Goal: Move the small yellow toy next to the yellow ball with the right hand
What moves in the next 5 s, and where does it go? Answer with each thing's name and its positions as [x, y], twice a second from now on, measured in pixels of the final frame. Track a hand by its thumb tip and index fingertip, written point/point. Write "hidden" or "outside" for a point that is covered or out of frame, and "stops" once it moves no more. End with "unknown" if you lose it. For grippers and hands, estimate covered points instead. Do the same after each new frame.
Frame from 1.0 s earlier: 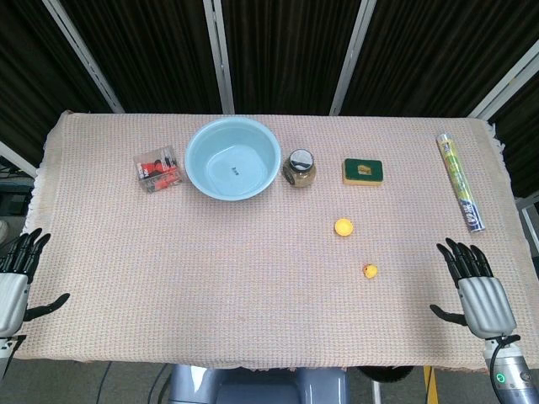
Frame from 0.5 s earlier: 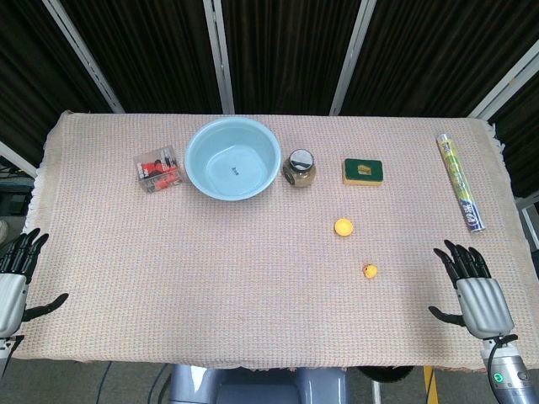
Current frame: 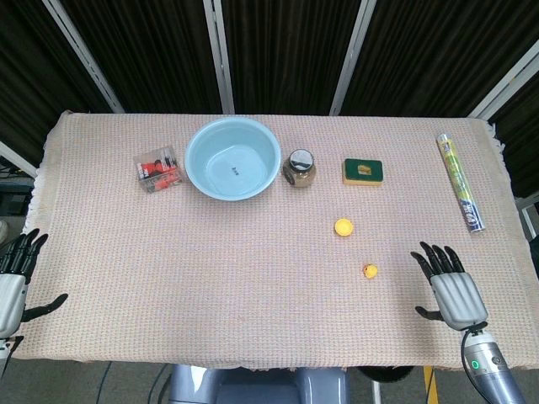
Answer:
small yellow toy duck: [370, 271] [370, 271] [370, 271] [370, 271] [370, 271] [370, 271] [368, 270] [362, 264] [342, 255] [323, 247] [328, 239]
left robot hand: [67, 295]/[47, 234] [69, 295]/[50, 234] [70, 295]/[51, 234] [71, 295]/[53, 235] [71, 296]/[55, 236] [72, 296]/[56, 235] [72, 296]/[55, 235] [73, 295]/[56, 235] stops
right robot hand: [415, 307]/[411, 252] [391, 299]/[387, 254] [374, 291]/[374, 258] [367, 286]/[367, 262] [368, 282]/[370, 262] [370, 278]/[373, 263] [366, 278]/[370, 263] [359, 271]/[362, 256] [339, 262]/[343, 247] [322, 254]/[323, 240] [326, 246]/[328, 231]

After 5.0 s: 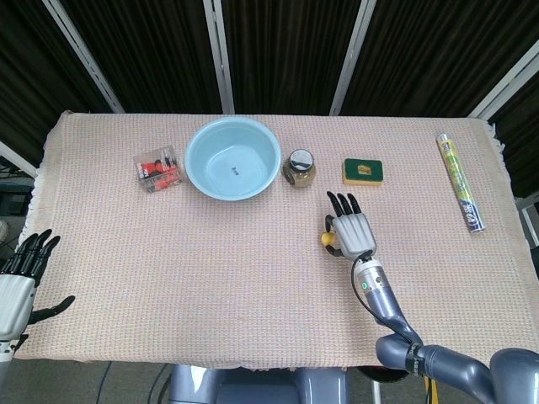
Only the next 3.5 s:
small yellow toy duck: [328, 239] [336, 232] [341, 227] stops
left robot hand: [75, 297]/[60, 237] [76, 297]/[62, 237] [78, 298]/[65, 237] [80, 299]/[68, 237] [83, 299]/[72, 238] stops
right robot hand: [326, 246]/[328, 231] [334, 240]/[337, 226] [339, 234]/[342, 220] [341, 232]/[345, 219] [342, 233]/[345, 219] [342, 233]/[345, 220] [341, 234]/[340, 210] [344, 237]/[338, 201]

